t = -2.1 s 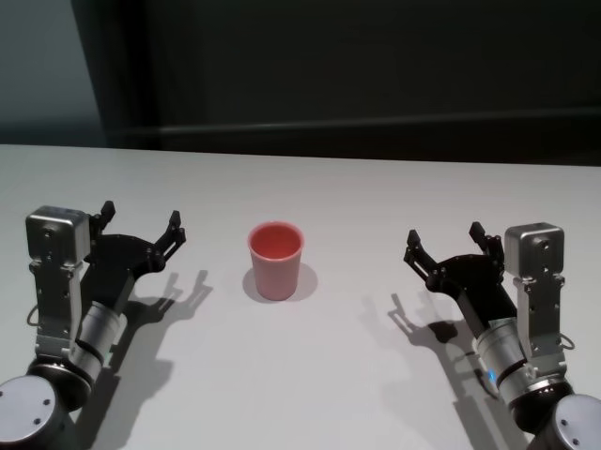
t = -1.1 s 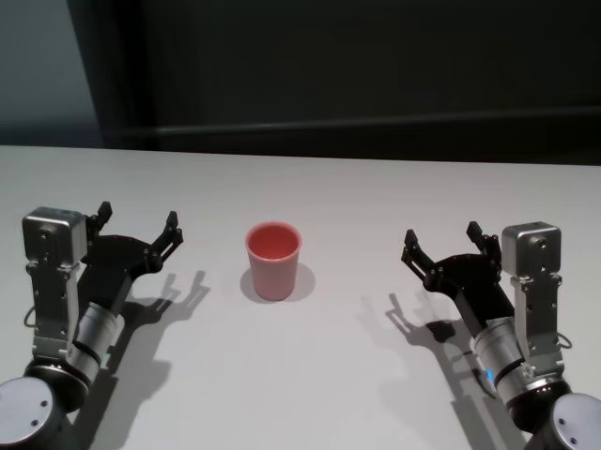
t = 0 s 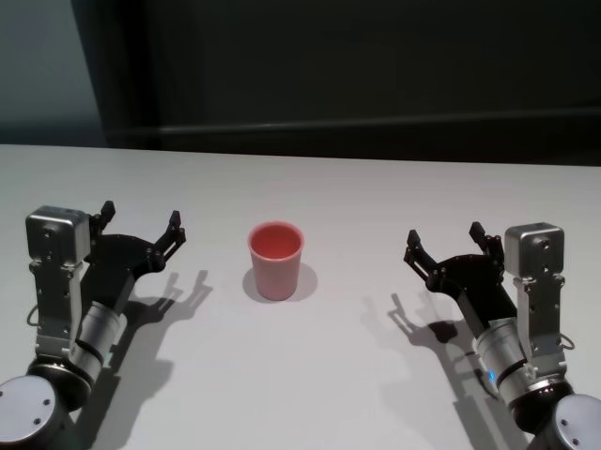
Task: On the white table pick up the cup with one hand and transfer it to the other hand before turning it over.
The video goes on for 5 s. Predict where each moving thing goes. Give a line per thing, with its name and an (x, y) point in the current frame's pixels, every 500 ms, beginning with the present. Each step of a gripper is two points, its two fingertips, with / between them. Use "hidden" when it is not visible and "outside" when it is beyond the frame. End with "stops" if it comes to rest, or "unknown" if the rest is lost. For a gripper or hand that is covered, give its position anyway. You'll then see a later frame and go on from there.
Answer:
robot's left gripper: (110, 206)/(171, 215) (110, 206)/(171, 215) (110, 206)/(171, 215) (110, 206)/(171, 215) (112, 202)/(172, 213) (115, 178)/(174, 202) (147, 154)/(197, 199) (206, 165)/(234, 226) (247, 188)/(256, 253) (269, 210)/(261, 274) (279, 224)/(259, 283)

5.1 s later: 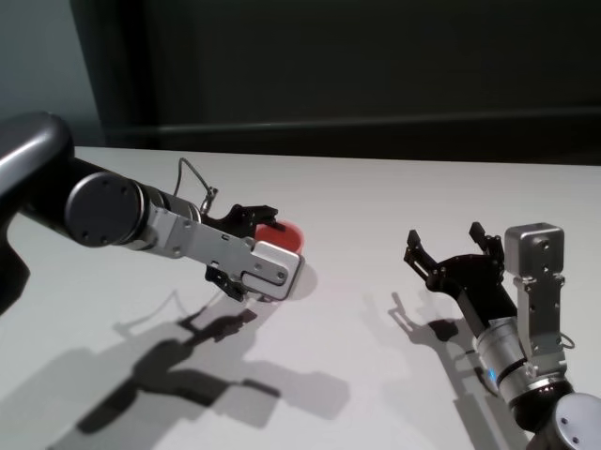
pink plastic cup: (275, 260) (275, 260) (275, 260) (275, 260) (275, 260) (283, 257) (291, 255) (304, 241) (320, 211) (338, 179) (362, 160)
robot's left gripper: (280, 225)/(259, 283) (290, 232)/(263, 287) (294, 240)/(264, 292) (292, 243)/(261, 292) (284, 255)/(259, 293) (279, 268)/(265, 289) (283, 274)/(279, 282) (302, 262)/(301, 267) (328, 231)/(328, 236) (350, 197)/(351, 201) (373, 176)/(375, 180)

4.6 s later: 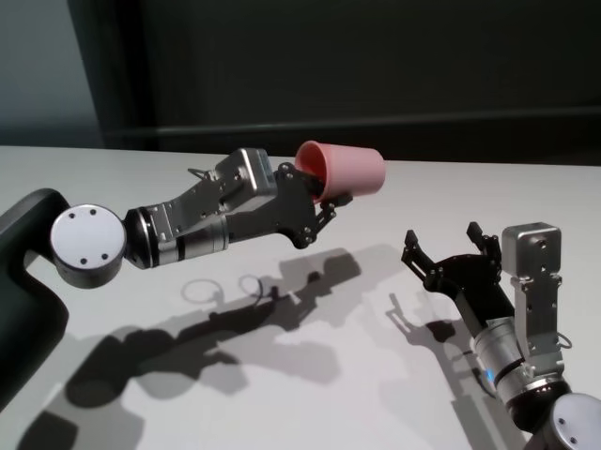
pink plastic cup: (339, 172) (368, 157) (400, 146) (409, 142) (413, 132) (408, 112) (413, 110) (418, 108) stops
robot's left gripper: (354, 191)/(355, 196) (380, 174)/(381, 178) (410, 170)/(412, 174) (427, 169)/(428, 173) (423, 151)/(424, 155) (418, 131)/(420, 135) (427, 125)/(428, 129) stops
robot's right gripper: (413, 231)/(471, 225) (413, 231)/(471, 225) (413, 231)/(471, 225) (413, 231)/(471, 225) (413, 231)/(471, 225) (413, 231)/(471, 225) (413, 231)/(471, 225) (413, 231)/(471, 225) (412, 231)/(471, 225) (418, 218)/(477, 212) (454, 187)/(506, 193)

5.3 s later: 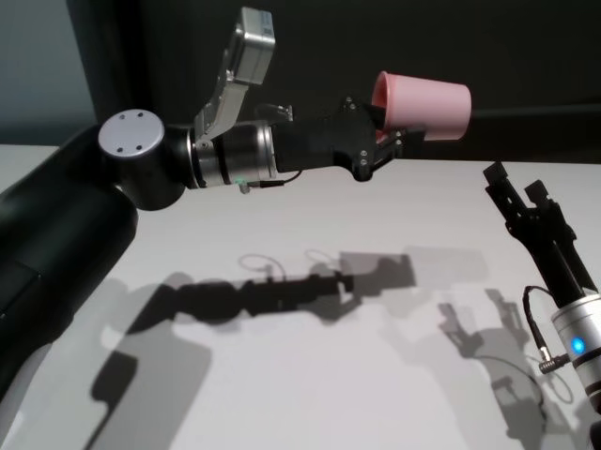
robot's right gripper: (485, 169)/(523, 187) (503, 147)/(511, 174) (495, 128)/(487, 157) (493, 115)/(480, 143) (485, 103)/(469, 132) (474, 89)/(458, 118) (467, 84)/(450, 113) (457, 85)/(440, 114) (450, 86)/(434, 115) stops

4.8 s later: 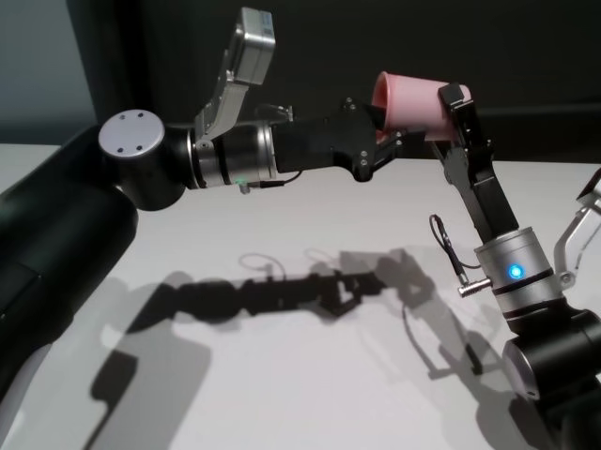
robot's left gripper: (429, 127)/(430, 131) (429, 127)/(430, 131) (429, 127)/(430, 131) (429, 127)/(430, 131) (431, 123)/(434, 134) (431, 114)/(439, 143) (414, 108)/(428, 155) (385, 112)/(401, 167) (338, 113)/(362, 165) (269, 115)/(310, 154) (219, 136)/(271, 164)

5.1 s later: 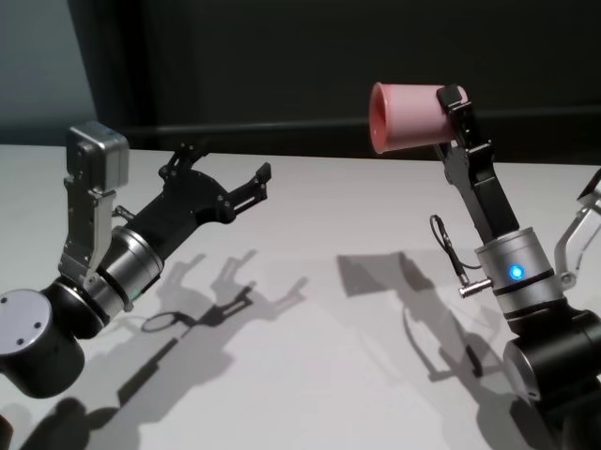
pink plastic cup: (416, 117) (419, 117) (418, 118) (416, 117) (416, 118) (420, 144) (403, 170) (366, 201) (337, 227) (328, 244) (310, 250)
robot's left gripper: (213, 141)/(266, 167) (184, 164)/(241, 182) (146, 191)/(206, 200) (122, 207)/(183, 210) stops
robot's right gripper: (447, 88)/(435, 111) (447, 88)/(435, 111) (447, 88)/(435, 111) (447, 88)/(435, 111) (448, 90)/(437, 113) (439, 110)/(441, 129) (406, 140)/(425, 148) (360, 172)/(388, 166) (322, 205)/(352, 189) (304, 231)/(332, 206) (286, 242)/(313, 212)

